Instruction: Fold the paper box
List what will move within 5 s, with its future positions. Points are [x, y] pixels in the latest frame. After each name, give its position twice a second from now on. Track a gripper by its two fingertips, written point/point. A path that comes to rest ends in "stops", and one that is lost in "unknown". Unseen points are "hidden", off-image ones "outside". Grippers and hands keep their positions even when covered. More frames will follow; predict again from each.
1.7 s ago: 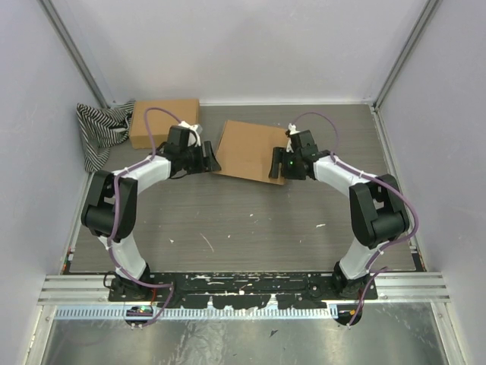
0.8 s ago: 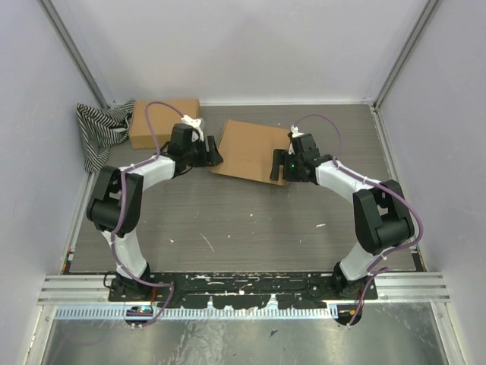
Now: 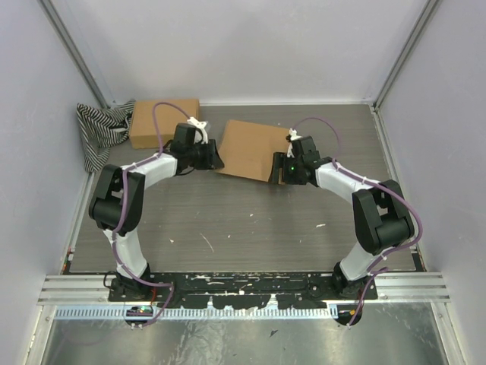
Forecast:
robot's left gripper: [215, 165]/[224, 165] [218, 169]/[223, 169] [217, 170]/[220, 169] [220, 171]/[222, 170] [220, 178]/[222, 177] [224, 179]/[225, 178] [224, 178]/[226, 177] [224, 181]/[226, 180] [224, 180]/[226, 179] [221, 180]/[228, 176] [216, 171]/[229, 168]
robot's right gripper: [270, 180]/[287, 181] [275, 182]/[289, 183] [277, 180]/[292, 182] [278, 183]/[293, 185] [279, 181]/[294, 182] [281, 182]/[296, 183] [282, 178]/[298, 179] [283, 182]/[298, 183] [284, 181]/[299, 181] [282, 183]/[299, 185] [281, 176]/[300, 177]

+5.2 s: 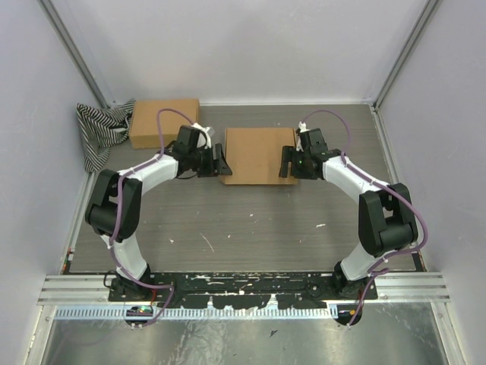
robot's left gripper: [218, 174]/[231, 172] [218, 176]/[231, 174] [225, 180]/[233, 179] [226, 182]/[231, 180] [226, 181]/[230, 179] [228, 181]/[230, 179] [230, 161]/[237, 156] [247, 145]/[255, 142] [250, 147]/[257, 145] [249, 148]/[256, 146] [226, 156]/[237, 153]
robot's right gripper: [281, 175]/[300, 176] [280, 178]/[298, 180] [279, 179]/[297, 181] [281, 176]/[299, 178] [282, 173]/[300, 176] [286, 166]/[306, 169] [271, 176]/[286, 180] [259, 182]/[270, 189] [250, 184]/[260, 191] [252, 169]/[264, 175] [271, 151]/[284, 154]

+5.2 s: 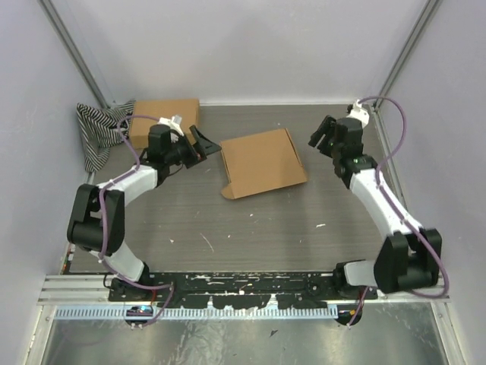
brown cardboard box: [262, 163] [262, 163] [262, 163] [259, 162] [257, 161] stops
robot's left gripper: [207, 157]/[220, 148] [226, 177]/[232, 176] [224, 186]/[238, 185] [227, 193]/[242, 192] [229, 195]/[241, 195] [227, 188]/[239, 188] [221, 196]/[234, 196] [212, 187]/[228, 187] [221, 180]/[235, 179] [217, 172]/[232, 172] [211, 180]/[226, 181]
robot's right gripper: [311, 137]/[328, 145] [297, 174]/[313, 179] [294, 174]/[308, 178] [290, 175]/[304, 179] [286, 174]/[299, 177] [284, 173]/[297, 175] [286, 179]/[299, 181] [287, 173]/[301, 176] [284, 173]/[297, 175] [283, 171]/[297, 173] [285, 174]/[300, 176]

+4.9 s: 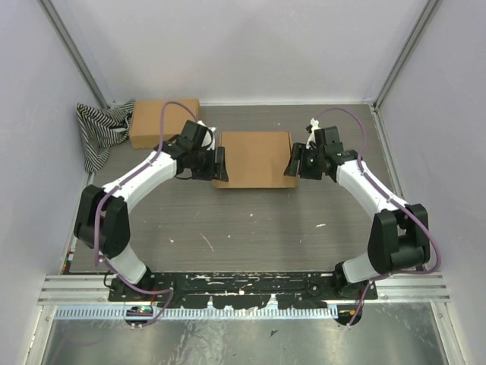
robot's left gripper: [212, 179]/[227, 179] [216, 180]/[230, 180] [218, 182]/[230, 182] [217, 186]/[228, 186] [217, 185]/[227, 184] [219, 189]/[228, 188] stops
robot's right gripper: [285, 173]/[300, 176] [283, 178]/[296, 180] [281, 182]/[292, 184] [282, 180]/[292, 181] [282, 181]/[292, 182] [284, 182]/[293, 183] [285, 182]/[294, 183] stops

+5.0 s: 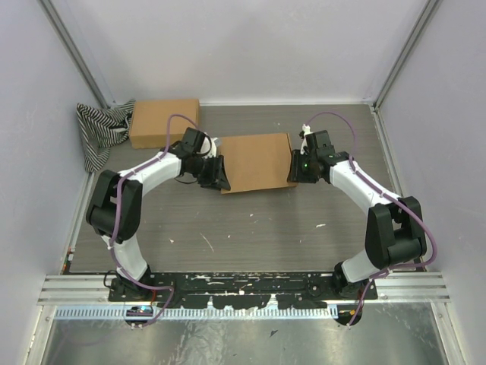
brown cardboard box: [256, 163] [255, 161] [254, 159] [255, 155] [255, 153] [256, 153] [258, 150] [257, 147] [252, 149] [248, 148] [244, 140]
robot's left gripper: [222, 189]/[230, 188] [220, 185]/[228, 184] [219, 183]/[228, 183] [215, 184]/[223, 184] [211, 176]/[220, 176] [248, 136]/[255, 135] [257, 144]/[263, 143] [256, 146]/[261, 145] [241, 154]/[260, 153] [203, 156]/[226, 156] [179, 181]/[203, 181]
robot's right gripper: [288, 180]/[296, 180] [286, 181]/[294, 181] [286, 179]/[293, 180] [289, 178]/[295, 179] [290, 177]/[296, 178] [273, 187]/[273, 187] [268, 181]/[268, 181] [262, 167]/[262, 167] [267, 166]/[267, 166] [266, 171]/[267, 171] [251, 164]/[252, 164]

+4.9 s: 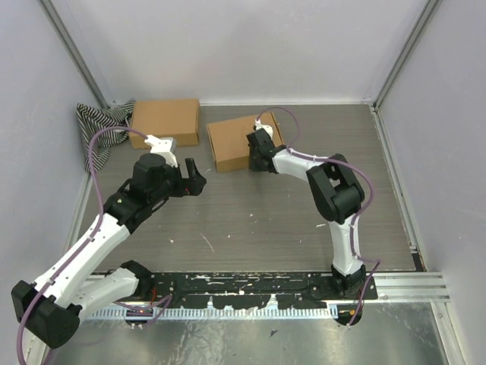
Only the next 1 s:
brown cardboard box: [245, 142] [234, 125] [235, 124]
robot's left gripper: [181, 179]/[205, 180] [175, 189]/[199, 189] [178, 191]/[202, 191]
robot's right gripper: [254, 166]/[254, 166] [229, 149]/[229, 149] [240, 150]/[241, 150]

